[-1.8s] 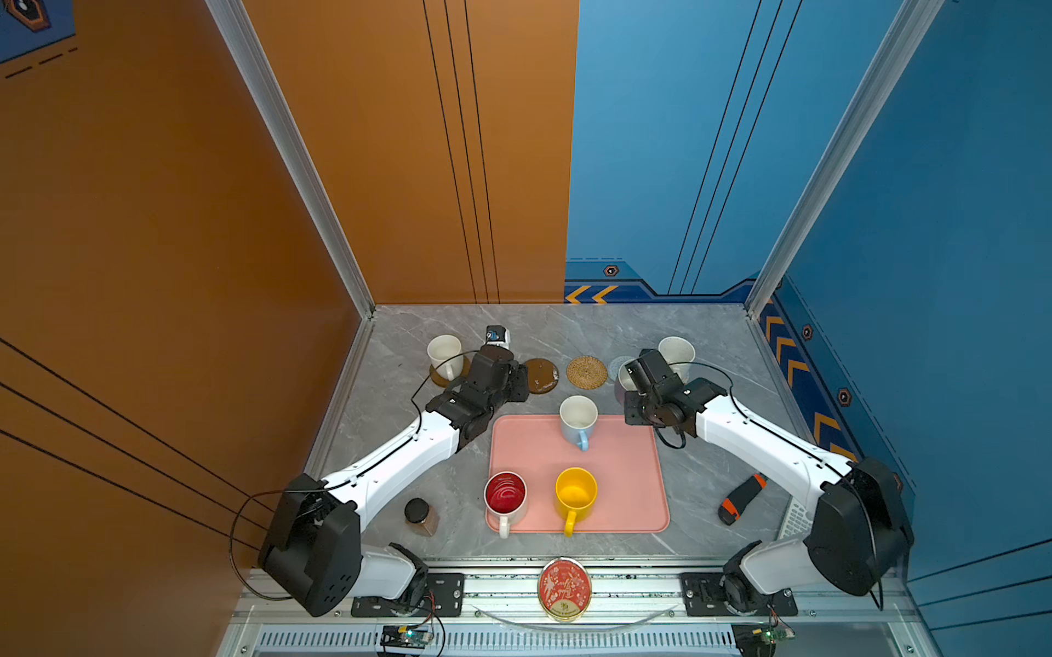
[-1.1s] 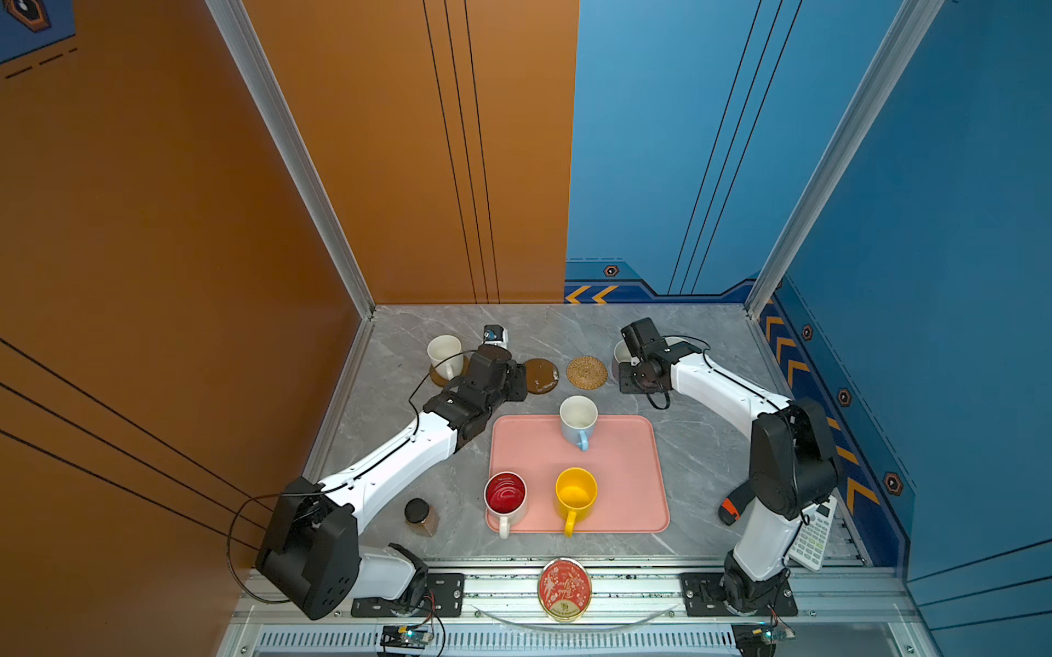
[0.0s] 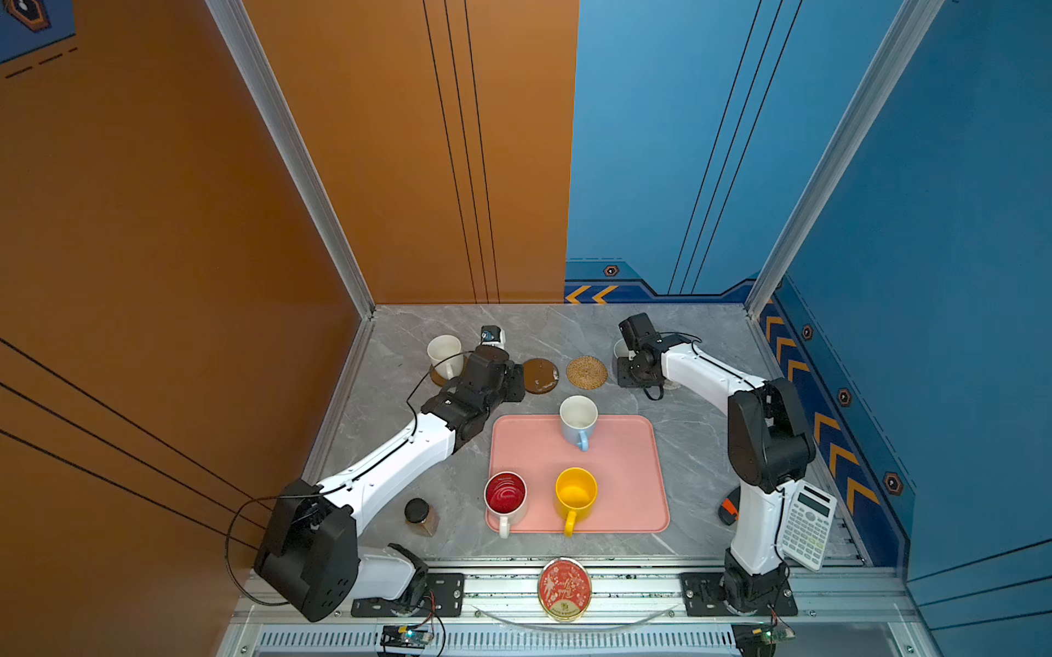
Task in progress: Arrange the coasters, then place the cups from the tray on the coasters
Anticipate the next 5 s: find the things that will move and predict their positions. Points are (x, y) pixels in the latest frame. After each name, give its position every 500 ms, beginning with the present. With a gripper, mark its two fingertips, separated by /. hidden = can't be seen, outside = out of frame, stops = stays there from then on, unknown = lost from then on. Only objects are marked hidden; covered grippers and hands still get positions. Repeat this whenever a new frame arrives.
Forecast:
robot's left gripper: (500, 370)/(522, 369) (500, 369)/(522, 369) (499, 369)/(521, 369) (499, 369)/(521, 369) (499, 370)/(521, 370) (499, 371)/(521, 371) (507, 374)/(529, 375) (553, 412)/(574, 421) (558, 431)/(580, 438) (564, 433)/(585, 437) (570, 434)/(592, 437)
robot's right gripper: (630, 379)/(634, 379) (630, 381)/(634, 381) (632, 380)/(636, 380) (632, 379)/(636, 379) (623, 376)/(644, 377) (620, 350)/(647, 352) (616, 351)/(644, 358) (631, 359)/(660, 369) (649, 360)/(677, 373) stops

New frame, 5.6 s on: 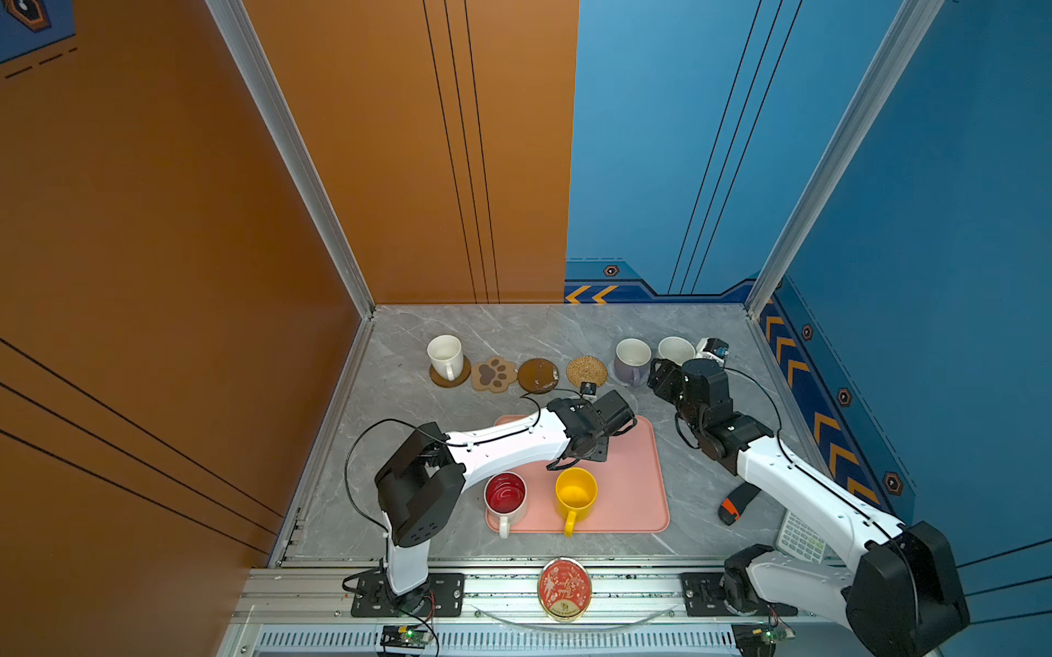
robot's left gripper: (575, 442)/(594, 445) (573, 441)/(590, 444) (564, 441)/(578, 443) (565, 440)/(577, 442) (566, 440)/(576, 442) (568, 439)/(573, 440) (568, 435)/(573, 436) (555, 411)/(560, 411) (514, 385)/(519, 385) (497, 381)/(501, 380) (492, 379)/(496, 378)

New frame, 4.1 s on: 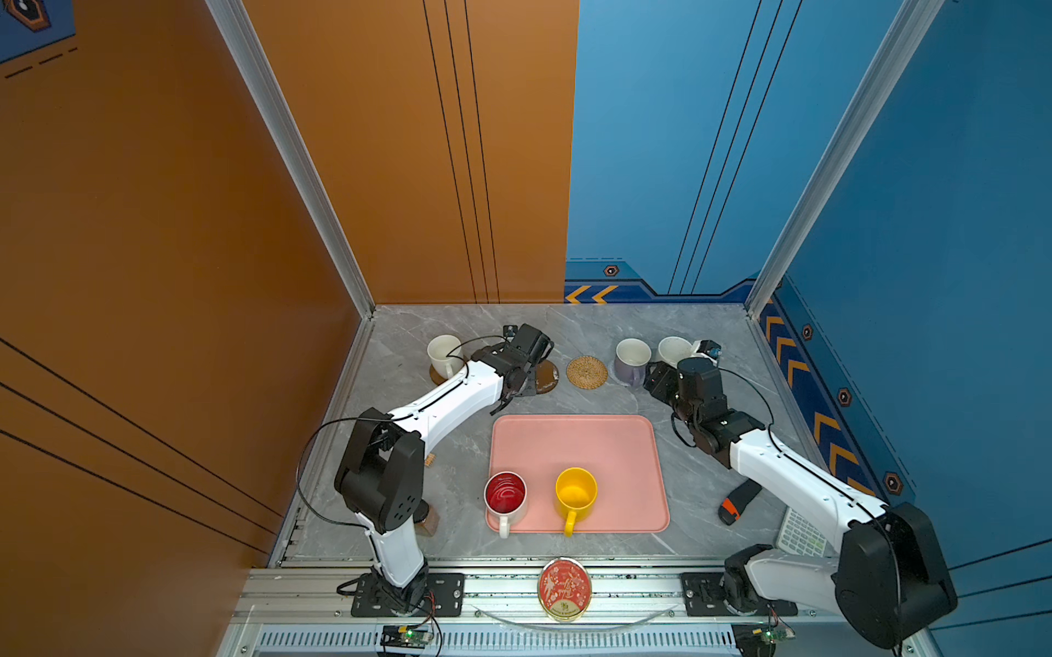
robot's left gripper: (509, 382)/(514, 382) (495, 380)/(500, 380) (492, 379)/(496, 379) (494, 376)/(498, 375) (492, 376)/(496, 376) (492, 377)/(496, 376) (491, 376)/(498, 375) (486, 376)/(501, 374) (482, 364)/(499, 362) (480, 380)/(497, 379) (481, 379)/(498, 376)
robot's right gripper: (650, 366)/(675, 380) (648, 368)/(673, 382) (647, 366)/(672, 380) (646, 367)/(671, 381) (646, 367)/(671, 381) (644, 368)/(669, 381) (643, 367)/(668, 380) (643, 367)/(668, 380) (623, 360)/(651, 369) (608, 415)/(643, 409) (597, 473)/(633, 464)

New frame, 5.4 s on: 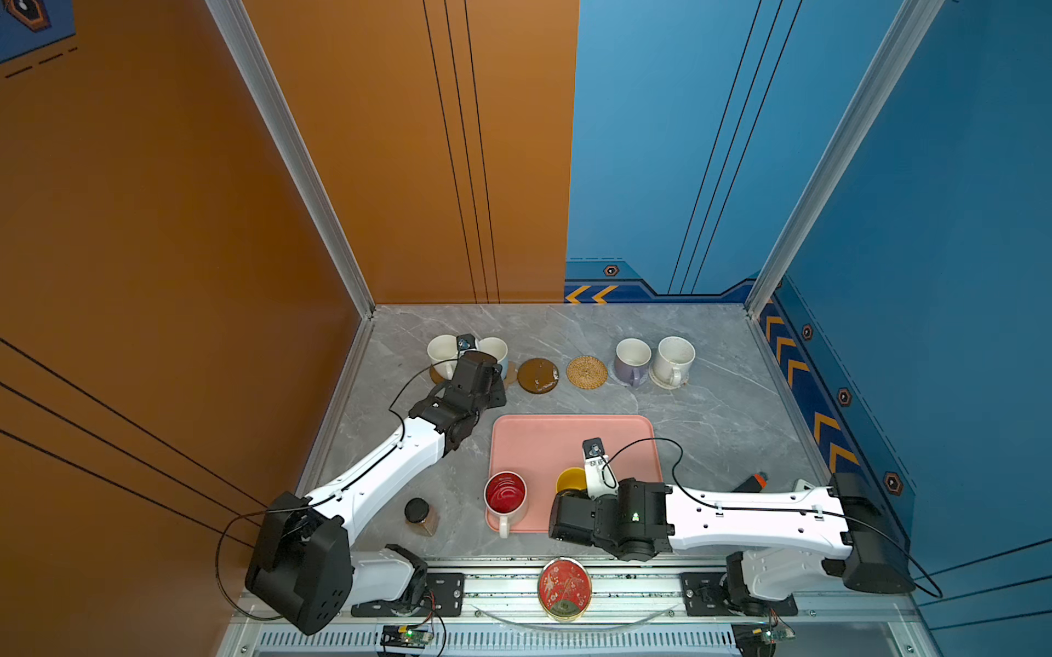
yellow mug: (575, 496) (575, 496) (575, 496) (577, 495) (578, 495) (579, 494) (580, 493) (582, 491) (581, 487) (580, 478) (584, 452)
robot's right gripper: (576, 498)/(616, 489) (562, 517)/(602, 507) (557, 521)/(593, 515) (565, 525)/(592, 521) (576, 526)/(598, 524) (575, 522)/(594, 521) (577, 520)/(594, 519) (582, 519)/(590, 518) (584, 516)/(590, 515) (584, 507)/(589, 506) (588, 484)/(593, 483)

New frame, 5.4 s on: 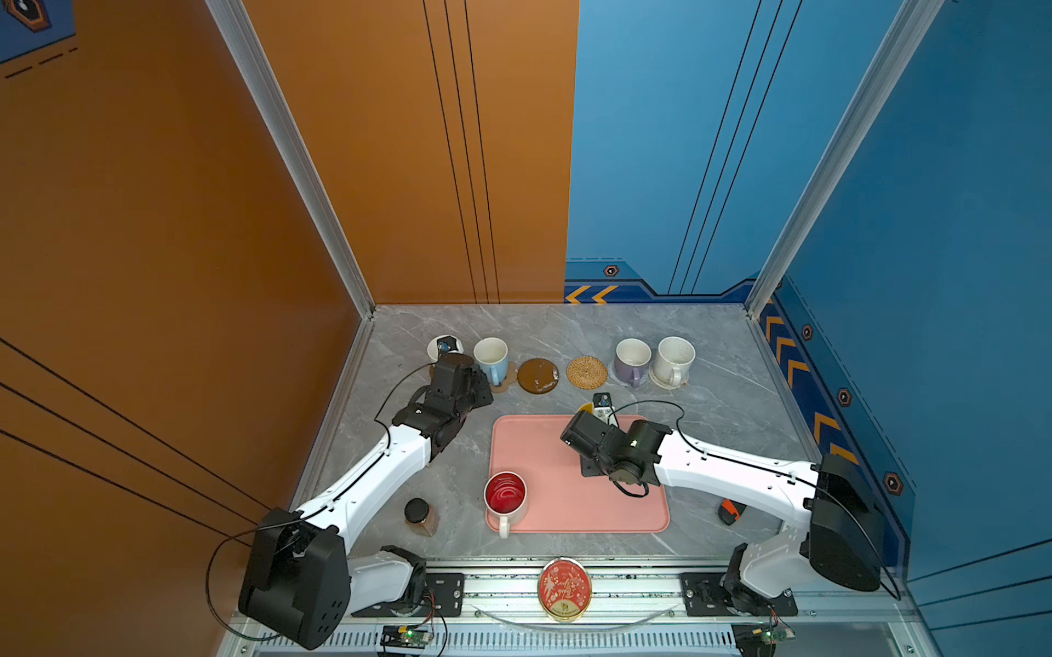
yellow mug: (588, 427) (579, 389) (581, 367) (585, 359) stops
robot's right gripper: (596, 453)/(601, 452) (583, 410)/(588, 409) (582, 390)/(587, 389) (588, 379)/(592, 379) stops

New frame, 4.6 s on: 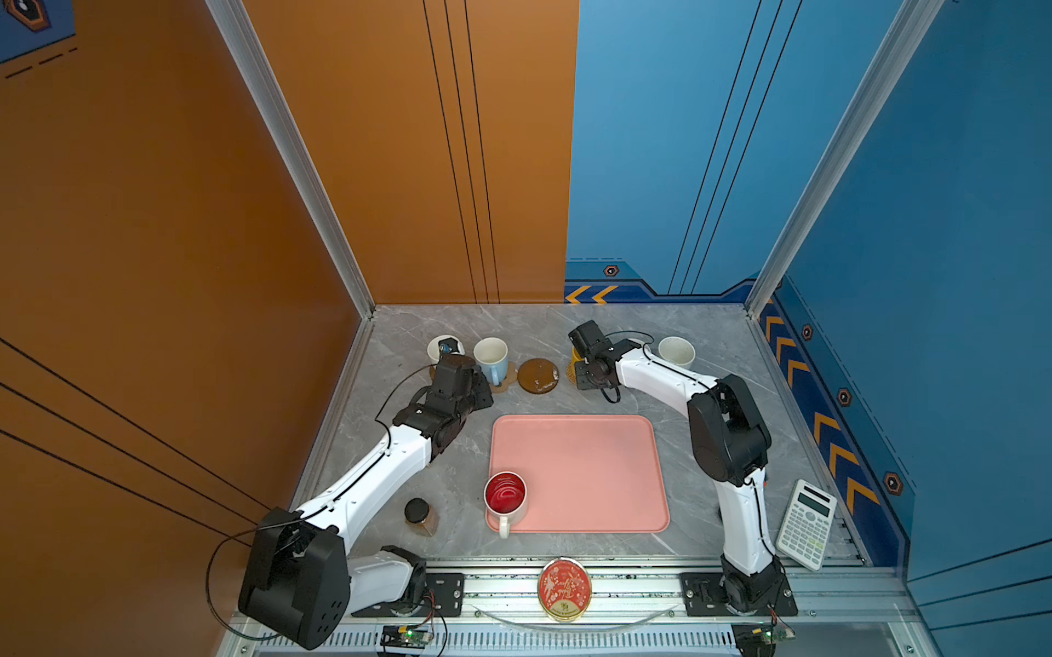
robot's left gripper: (470, 385)/(486, 380) (469, 385)/(486, 380) (469, 384)/(485, 380) (462, 386)/(479, 382) (492, 381)/(512, 380) (495, 443)/(520, 449) (483, 490)/(512, 497) (479, 512)/(514, 518) (475, 524)/(516, 529) (483, 524)/(524, 528) (486, 524)/(523, 525)
robot's right gripper: (591, 377)/(596, 377) (588, 379)/(601, 378) (586, 359)/(612, 357) (612, 326)/(643, 331) (611, 355)/(641, 362) (614, 357)/(639, 366) (607, 360)/(630, 369) (606, 360)/(628, 369) (601, 363)/(623, 372) stops

